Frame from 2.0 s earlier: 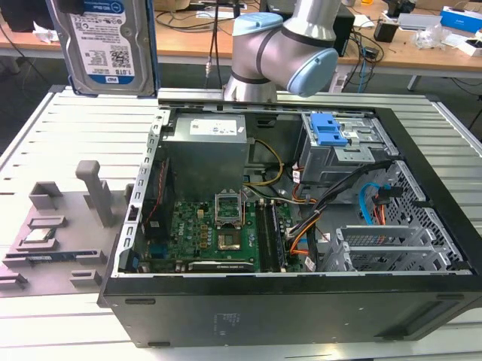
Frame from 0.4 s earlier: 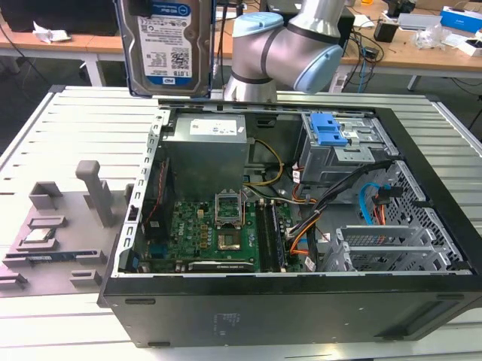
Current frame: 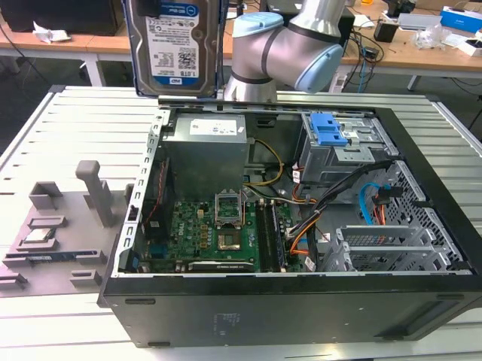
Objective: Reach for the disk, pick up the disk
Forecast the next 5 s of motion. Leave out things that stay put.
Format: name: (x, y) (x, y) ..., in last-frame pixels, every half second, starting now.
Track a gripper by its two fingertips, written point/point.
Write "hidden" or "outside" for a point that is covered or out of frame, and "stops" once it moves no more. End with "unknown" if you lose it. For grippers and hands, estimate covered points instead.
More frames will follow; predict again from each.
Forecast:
hard disk in blue caddy: (175, 40) (188, 40) (202, 41) (217, 42) (231, 44) (246, 46) (260, 48) (265, 50) (266, 51) (267, 52) (268, 55)
black robot gripper: (149, 16)/(153, 7) (164, 16)/(167, 7) (179, 17)/(181, 8) (195, 18)/(197, 9) (211, 21)/(212, 12) (227, 25)/(227, 15) (243, 28)/(242, 18) (248, 30)/(247, 20) (249, 31)/(248, 22) (249, 33)/(248, 23) (250, 36)/(249, 26)

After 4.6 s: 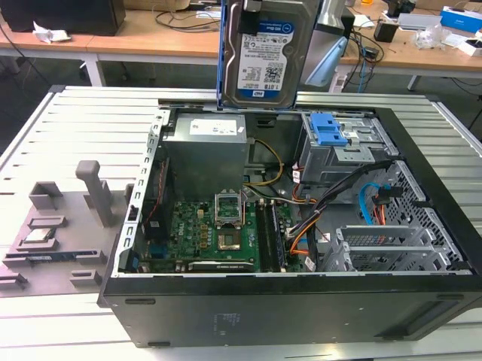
hard disk in blue caddy: (267, 53) (268, 56) (269, 59) (270, 62) (270, 63) (271, 65) (271, 66) (272, 68) (273, 70) (273, 72) (274, 74)
black robot gripper: (249, 33)/(249, 23) (250, 37)/(249, 27) (250, 40)/(249, 30) (250, 43)/(250, 32) (251, 44)/(250, 34) (251, 46)/(251, 36) (252, 48)/(251, 38) (252, 51)/(252, 40) (252, 54)/(252, 42) (253, 56)/(252, 44) (253, 58)/(253, 46)

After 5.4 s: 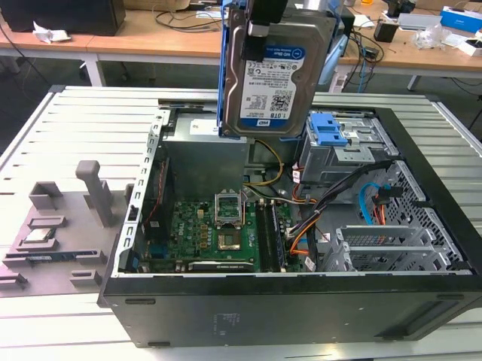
hard disk in blue caddy: (275, 76) (275, 78) (276, 81) (277, 85) (278, 88) (279, 92) (280, 97) (282, 103) (284, 111) (286, 115) (288, 121)
black robot gripper: (254, 59)/(253, 48) (254, 62)/(253, 50) (254, 66)/(253, 53) (255, 69)/(254, 57) (255, 73)/(255, 60) (256, 77)/(255, 64) (257, 82)/(256, 69) (258, 89)/(257, 75) (259, 97)/(258, 82) (260, 102)/(259, 87) (261, 109)/(260, 93)

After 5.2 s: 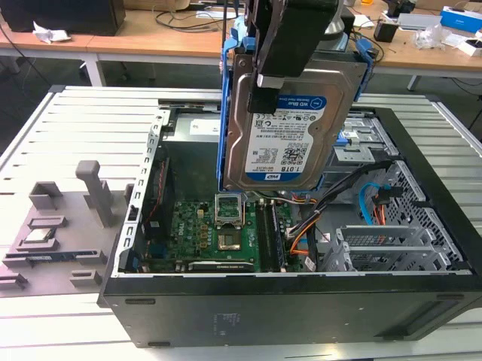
hard disk in blue caddy: (288, 124) (290, 128) (291, 134) (293, 140) (295, 148) (298, 157) (311, 158) (326, 158) (342, 158) (375, 159) (405, 161)
black robot gripper: (262, 112)/(261, 96) (263, 116)/(261, 100) (264, 122)/(262, 105) (265, 129)/(263, 112) (267, 139)/(265, 121) (269, 149)/(266, 130) (283, 151)/(280, 132) (301, 151)/(297, 132) (319, 151)/(314, 132) (358, 153)/(350, 133) (394, 155)/(384, 135)

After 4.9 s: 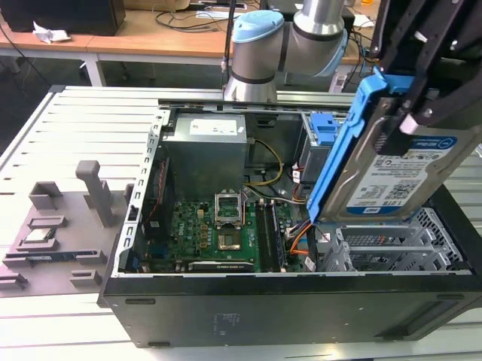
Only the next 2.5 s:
hard disk in blue caddy: (404, 159) (410, 166) (415, 172) (422, 177) (429, 182) (435, 188)
black robot gripper: (392, 153)/(383, 134) (399, 161)/(390, 142) (407, 168)/(397, 149) (415, 173)/(404, 155) (422, 179)/(412, 161) (430, 185)/(419, 167)

